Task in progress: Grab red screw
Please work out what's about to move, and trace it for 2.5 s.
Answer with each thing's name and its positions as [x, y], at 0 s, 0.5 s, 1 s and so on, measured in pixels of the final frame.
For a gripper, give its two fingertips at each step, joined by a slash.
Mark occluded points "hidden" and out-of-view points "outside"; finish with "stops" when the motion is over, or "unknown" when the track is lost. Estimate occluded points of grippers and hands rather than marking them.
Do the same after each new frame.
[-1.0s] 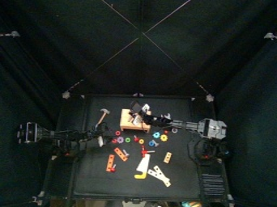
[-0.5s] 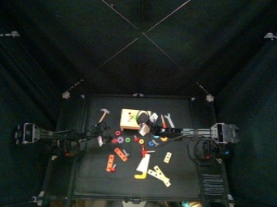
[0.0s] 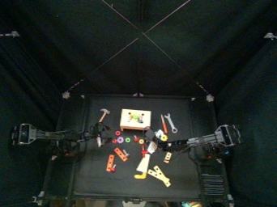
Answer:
right gripper: [141, 143]/[145, 134] [139, 148]/[142, 140] [135, 145]/[139, 137] [133, 143]/[138, 136] [134, 142]/[137, 136] [135, 141]/[137, 137]

